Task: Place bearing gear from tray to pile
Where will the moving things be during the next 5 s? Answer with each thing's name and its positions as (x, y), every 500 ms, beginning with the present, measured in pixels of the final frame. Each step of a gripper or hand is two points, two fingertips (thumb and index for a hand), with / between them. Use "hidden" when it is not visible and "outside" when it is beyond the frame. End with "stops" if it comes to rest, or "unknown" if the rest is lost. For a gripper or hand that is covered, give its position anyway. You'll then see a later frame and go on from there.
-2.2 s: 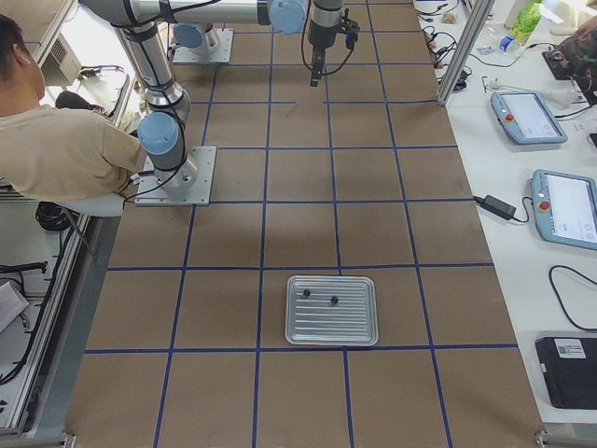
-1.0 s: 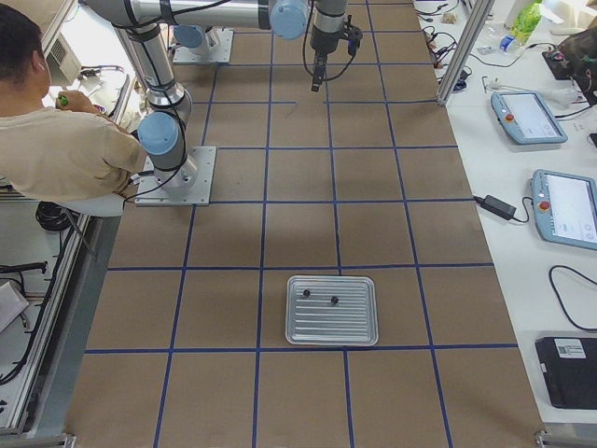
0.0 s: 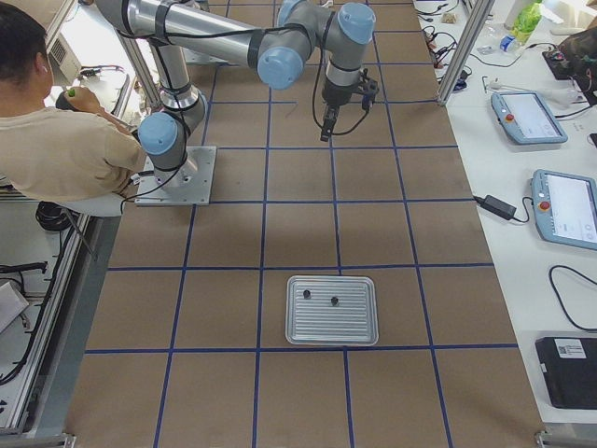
small black bearing gear: (334, 301) (334, 301) (334, 301) (334, 301) (334, 301) (334, 301) (334, 301) (334, 301) (335, 303) (337, 307) (338, 277)
hand on the right: (70, 94)/(69, 89) (79, 92)/(79, 87) (89, 90)/(89, 85) (90, 90)/(91, 85) (89, 91)/(90, 85) (89, 91)/(90, 85) (89, 91)/(90, 85) (81, 80)/(83, 75) (73, 86)/(74, 80) (64, 94)/(65, 89) outside
robot's right gripper: (329, 118)/(324, 140) (338, 179)/(338, 203) (342, 230)/(343, 256) (343, 259)/(342, 285) (346, 275)/(345, 300) (343, 284)/(341, 305) (340, 287)/(339, 305) (338, 289)/(337, 307) (335, 293)/(334, 309) (334, 296)/(334, 303) (332, 278)/(331, 285)

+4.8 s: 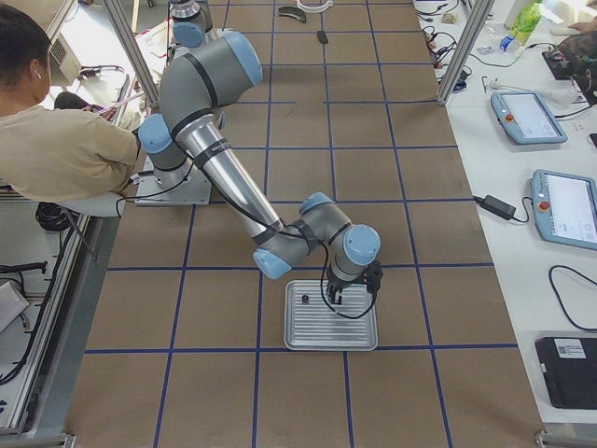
small black bearing gear: (333, 299) (347, 238) (360, 178) (348, 117) (334, 94) (323, 88) (316, 88) (311, 90) hidden hidden (310, 91)
robot's left gripper: outside outside outside outside outside outside outside outside (314, 14)/(315, 26) (313, 37)/(315, 50) (310, 68)/(312, 81)
robot's right gripper: (331, 288)/(331, 295) (343, 240)/(343, 247) (361, 169)/(361, 175) (351, 109)/(350, 113) (331, 87)/(329, 91) (315, 85)/(314, 88) (314, 82)/(312, 90) (336, 83)/(332, 100) (357, 110)/(355, 129) (361, 148)/(361, 170) (349, 195)/(352, 221)

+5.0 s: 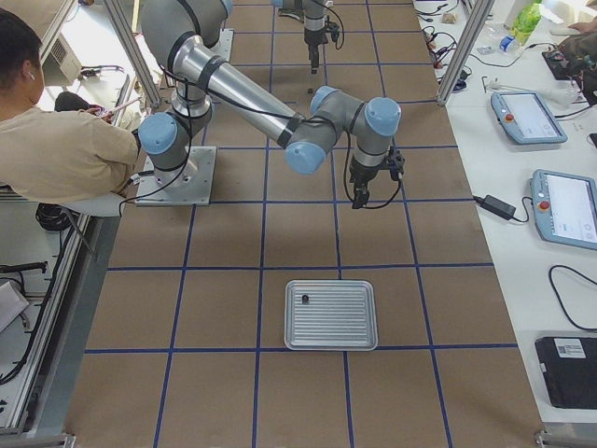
small black bearing gear: (310, 91) (310, 91) (310, 91) (311, 91) (312, 87) (311, 65) (311, 43) (311, 30) hidden hidden hidden
small black bearing gear: (305, 299) (305, 299) (305, 299) (305, 299) (305, 299) (307, 303) (309, 307) (316, 293) (329, 249) (335, 200) (331, 144)
robot's left gripper: (311, 66)/(313, 79) (307, 82)/(308, 96) (311, 84)/(312, 97) (311, 87)/(311, 96) (314, 86)/(314, 91) (318, 63)/(318, 67) (316, 36)/(315, 40) (308, 29)/(308, 33) (305, 31)/(304, 35) (306, 25)/(304, 34) (312, 10)/(310, 21)
robot's right gripper: (351, 191)/(353, 216) (330, 238)/(334, 267) (319, 269)/(323, 297) (311, 282)/(314, 305) (309, 288)/(311, 310) (306, 291)/(307, 308) (303, 298)/(304, 305) (307, 290)/(307, 298) (327, 241)/(327, 248) (342, 170)/(342, 176) (337, 113)/(335, 118)

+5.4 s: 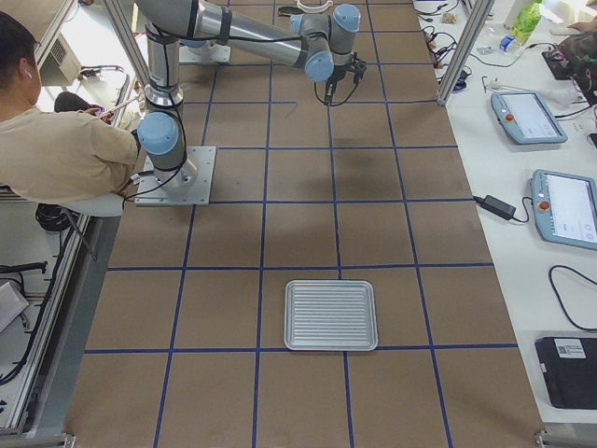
small black bearing gear: (327, 102) (314, 97) (306, 93) stops
robot's left gripper: outside/(314, 2) outside outside outside outside (313, 2)/(311, 13) (312, 46)/(312, 58) (308, 69)/(310, 82) (308, 83)/(309, 96) (307, 90)/(308, 98) (310, 89)/(310, 92)
robot's right gripper: (328, 100)/(327, 105) (315, 92)/(314, 96) (305, 88)/(304, 92) (306, 85)/(304, 93) (313, 76)/(309, 93) (318, 86)/(317, 105) (320, 81)/(319, 101) (321, 82)/(322, 101) (320, 76)/(319, 94) stops

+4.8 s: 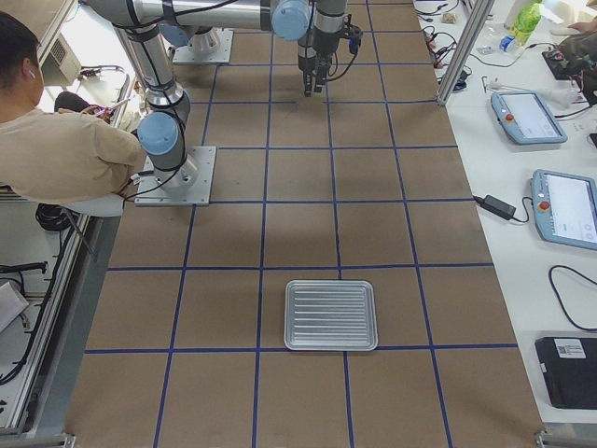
robot's left gripper: (308, 91)/(308, 96) (315, 73)/(315, 76) (317, 40)/(317, 43) (313, 25)/(313, 28) (310, 23)/(309, 26) (308, 24)/(308, 27) (311, 17)/(309, 27) (321, 0)/(319, 12) outside outside outside

